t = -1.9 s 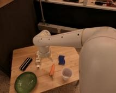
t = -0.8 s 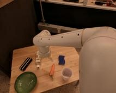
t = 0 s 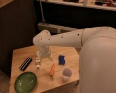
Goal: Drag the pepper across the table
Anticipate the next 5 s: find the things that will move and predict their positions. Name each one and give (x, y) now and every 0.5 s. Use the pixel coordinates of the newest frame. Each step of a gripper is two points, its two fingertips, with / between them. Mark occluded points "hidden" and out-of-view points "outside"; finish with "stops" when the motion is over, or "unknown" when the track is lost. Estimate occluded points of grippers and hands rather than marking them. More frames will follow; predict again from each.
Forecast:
robot's right gripper: (41, 61)/(52, 60) (42, 62)/(53, 62) (43, 68)/(54, 67) (44, 72)/(55, 72) (43, 72)/(54, 73) (42, 72)/(53, 72) (44, 72)/(54, 72) (45, 72)/(55, 72) (46, 71)/(55, 71) (45, 70)/(56, 71) (45, 69)/(57, 70)

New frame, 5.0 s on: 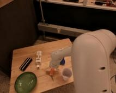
orange pepper: (52, 71) (52, 71) (52, 71) (49, 71) (49, 71) (50, 72) (50, 72) (50, 72) (48, 72) stops
robot's right gripper: (45, 69)/(57, 70) (45, 68)/(57, 70) (44, 69)/(53, 70) (46, 71)/(49, 71) (44, 71)/(51, 71) (42, 71)/(52, 71) (42, 71)/(53, 70) (43, 71)/(51, 71) (43, 72)/(51, 72) (45, 72)/(50, 72) (46, 72)/(49, 72)

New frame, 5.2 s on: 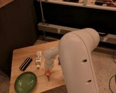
orange pepper: (48, 71) (48, 70) (48, 69) (50, 67) (52, 64) (52, 62) (52, 61) (52, 61) (53, 59) (55, 57) (55, 56)
robot's right gripper: (46, 71)/(49, 71) (46, 70)/(50, 70) (47, 70)/(50, 70) (47, 69)/(51, 69) (50, 63)/(53, 64) (50, 63)/(53, 63) (50, 61)/(53, 61) (50, 61)/(53, 61) (50, 61)/(53, 61) (53, 57)/(56, 57) (53, 56)/(56, 56)

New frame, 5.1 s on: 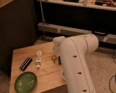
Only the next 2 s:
orange pepper: (55, 55) (55, 55) (55, 54) (56, 53) (56, 53)
robot's right gripper: (53, 56)/(56, 56) (53, 55)/(56, 55) (54, 55)/(56, 55) (54, 54)/(57, 55) (55, 54)/(57, 54)

